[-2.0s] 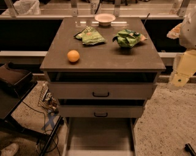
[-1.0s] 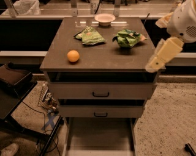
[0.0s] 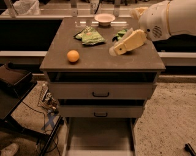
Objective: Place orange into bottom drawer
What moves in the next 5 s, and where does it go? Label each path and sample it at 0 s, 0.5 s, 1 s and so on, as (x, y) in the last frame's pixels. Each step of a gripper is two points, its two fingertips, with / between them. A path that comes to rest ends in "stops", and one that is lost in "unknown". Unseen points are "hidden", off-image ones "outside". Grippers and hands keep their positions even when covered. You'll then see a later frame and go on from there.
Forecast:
robot gripper: (111, 52)/(130, 13) (107, 54)/(126, 16) (90, 58)/(107, 26) (80, 62)/(98, 35) (74, 64)/(91, 39) (69, 64)/(86, 40) (66, 66)/(81, 41) (65, 63)/(75, 46) (65, 60)/(72, 50) (66, 59)/(71, 51) (66, 59)/(72, 50)

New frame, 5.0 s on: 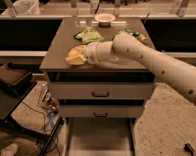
orange: (74, 55) (88, 60) (99, 75) (101, 90) (100, 101) (100, 119) (97, 136) (93, 142) (91, 141) (90, 141) (92, 141)
robot gripper: (66, 59)/(72, 50) (80, 64)/(85, 55) (91, 79)/(96, 69) (94, 93)/(98, 84) (93, 105)/(98, 95) (94, 122)/(98, 113) (90, 139)/(95, 129) (87, 145)/(91, 136) (85, 144)/(89, 135) (84, 144)/(88, 135) (87, 143)/(91, 135)

